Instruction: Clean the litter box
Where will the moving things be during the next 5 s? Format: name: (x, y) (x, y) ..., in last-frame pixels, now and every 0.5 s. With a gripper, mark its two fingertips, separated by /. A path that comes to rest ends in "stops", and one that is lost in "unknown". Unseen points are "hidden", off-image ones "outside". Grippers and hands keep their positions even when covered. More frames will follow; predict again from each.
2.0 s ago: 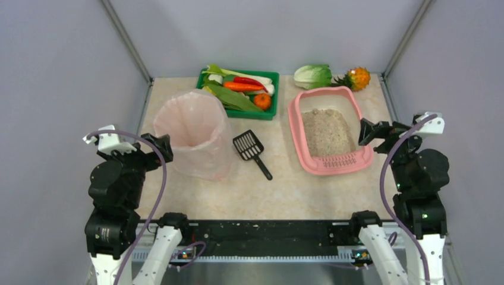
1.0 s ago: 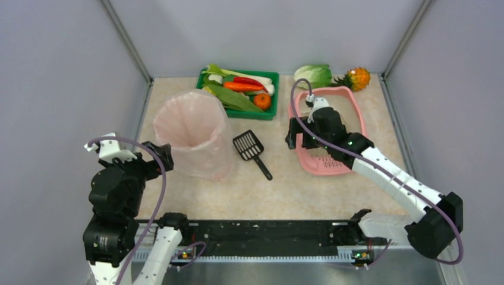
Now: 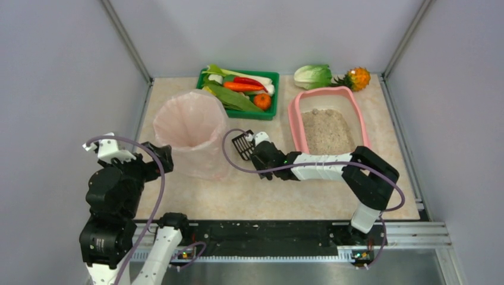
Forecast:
black slotted litter scoop: (251, 150) (256, 150) (267, 142) (276, 121) (274, 122) (273, 125) (271, 126) (269, 122) stops
robot's left gripper: (142, 154)/(168, 146) (154, 150)/(179, 143) (189, 129)/(206, 126) (231, 118)/(243, 116) (247, 115)/(260, 112) (249, 109)/(261, 110) (258, 119)/(258, 119) (256, 115)/(257, 115) (253, 117)/(254, 117) stops
robot's right gripper: (260, 169)/(270, 163) (258, 165)/(260, 164) (276, 156)/(278, 155) (284, 140)/(287, 139) (283, 143)/(286, 141) (285, 145)/(288, 142) (285, 145)/(287, 142) (285, 151)/(293, 140) (283, 151)/(292, 138) (284, 149)/(298, 131) (282, 148)/(292, 134)

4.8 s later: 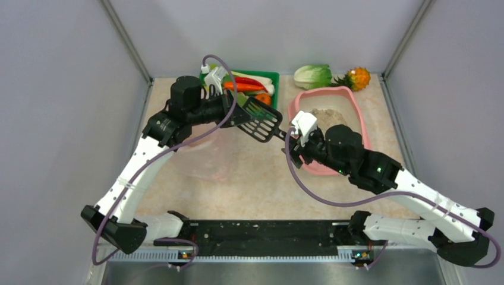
black slotted litter scoop: (266, 124) (268, 125) (269, 125) (273, 122) (283, 113) (288, 110) (293, 110) (310, 109) (323, 112) (329, 121) (332, 128)
bin lined with pink bag: (194, 134) (194, 134) (194, 134) (194, 134) (194, 134) (194, 134) (202, 133) (232, 130) (254, 128) (258, 127) (258, 127)
robot's left gripper: (254, 119)/(254, 119) (254, 120)/(255, 120) (254, 119)/(255, 119) (235, 111)/(248, 108) (137, 113)/(163, 100) (147, 125)/(162, 117) (164, 127)/(165, 127) (206, 117)/(206, 117) (226, 105)/(226, 105) (225, 105)/(235, 105) (198, 101)/(223, 101)
robot's right gripper: (283, 148)/(294, 133) (283, 143)/(284, 141) (284, 144)/(287, 140) (287, 143)/(290, 139) (301, 131)/(305, 128) (302, 133)/(305, 130) (305, 132)/(308, 129) (320, 130)/(325, 127) (337, 134)/(341, 132) (343, 135)/(347, 134) (344, 144)/(347, 143)

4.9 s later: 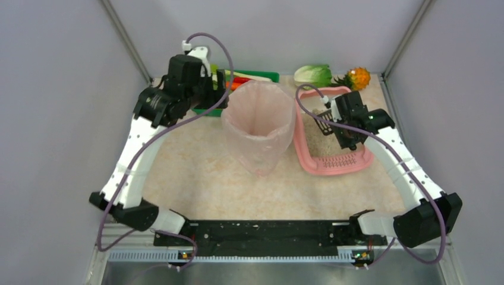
black slotted litter scoop: (332, 127) (333, 136) (328, 139) (320, 134) (316, 128) (315, 126) (317, 125) (319, 126) (322, 127) (325, 124) (323, 119)
robot's left gripper: (204, 98)/(227, 98) (180, 111)/(207, 111) (178, 111)/(206, 111) (174, 102)/(203, 101) (171, 97)/(200, 97) (171, 96)/(200, 97) (171, 96)/(200, 96) (173, 94)/(203, 94) stops
robot's right gripper: (344, 144)/(348, 142) (344, 147)/(348, 145) (340, 154)/(343, 152) (329, 144)/(333, 143) (324, 138)/(327, 137) (323, 138)/(326, 137) (325, 137)/(328, 135) (326, 135)/(329, 133) (332, 142)/(336, 141) (335, 140)/(338, 139) (333, 137)/(336, 136)

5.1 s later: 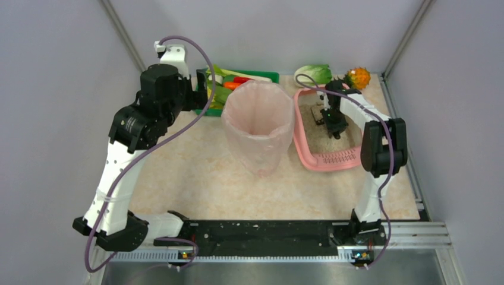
black slotted litter scoop: (323, 118) (325, 118) (327, 119) (325, 118) (322, 116) (321, 108) (324, 109) (328, 95) (327, 98) (332, 100) (340, 93)
robot's left gripper: (176, 92)/(205, 92) (171, 92)/(201, 92) (179, 94)/(208, 96) (180, 94)/(208, 96) (179, 94)/(208, 96) (180, 94)/(208, 96) (178, 96)/(206, 98) (178, 97)/(206, 99) (179, 98)/(207, 100) (184, 101)/(211, 103) (184, 103)/(211, 105)
robot's right gripper: (331, 137)/(335, 136) (335, 136)/(338, 135) (338, 139)/(342, 139) (334, 137)/(337, 136) (332, 134)/(335, 133) (329, 127)/(332, 126) (329, 129)/(332, 129) (333, 118)/(337, 117) (330, 122)/(333, 121) (331, 127)/(335, 126) (341, 126)/(345, 126)

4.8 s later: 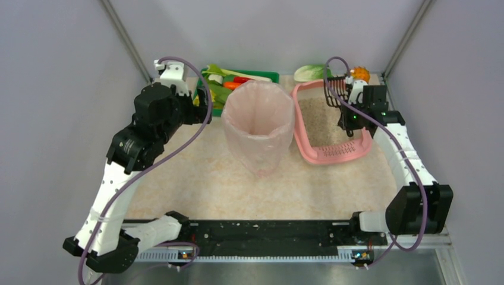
black slotted litter scoop: (339, 98) (341, 85) (336, 75) (297, 80) (271, 90) (267, 99) (267, 101) (269, 104) (268, 92) (268, 92) (269, 104)
robot's left gripper: (184, 101)/(211, 104) (184, 105)/(211, 107) (184, 108)/(211, 109) (188, 118)/(213, 118) (179, 125)/(204, 122) (178, 125)/(204, 122) (177, 123)/(203, 120) (177, 122)/(203, 119) (175, 123)/(202, 120) (194, 110)/(218, 111) (229, 99)/(243, 103)
robot's right gripper: (340, 124)/(344, 123) (341, 123)/(345, 122) (344, 99)/(348, 98) (313, 98)/(317, 96) (295, 111)/(298, 107) (297, 106)/(298, 102) (298, 97)/(298, 94) (301, 95)/(300, 92) (297, 86)/(296, 83) (304, 87)/(305, 82) (296, 118)/(298, 113)

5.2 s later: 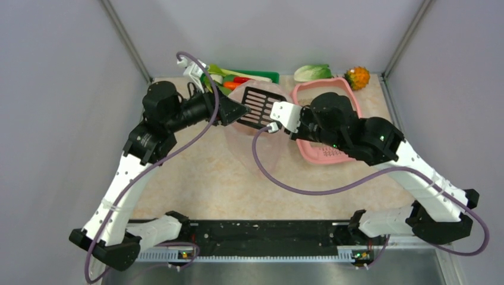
black slotted litter scoop: (269, 111) (265, 115) (262, 116) (261, 116) (260, 117) (288, 102) (325, 83) (331, 112) (335, 132) (330, 136) (320, 132)
robot's left gripper: (239, 106)/(250, 108) (246, 114)/(246, 114) (240, 115)/(240, 115) (240, 115)/(240, 115) (240, 115)/(240, 115) (225, 109)/(234, 106) (188, 106)/(210, 103) (183, 108)/(207, 106) (186, 110)/(210, 108) stops
robot's right gripper: (296, 122)/(298, 117) (294, 127)/(295, 122) (293, 129)/(297, 117) (288, 130)/(291, 117) (286, 125)/(287, 119) (295, 114)/(297, 108) (339, 93)/(344, 90) (338, 114)/(342, 112) (341, 129)/(345, 127) (338, 139)/(342, 137) (332, 143)/(335, 141)

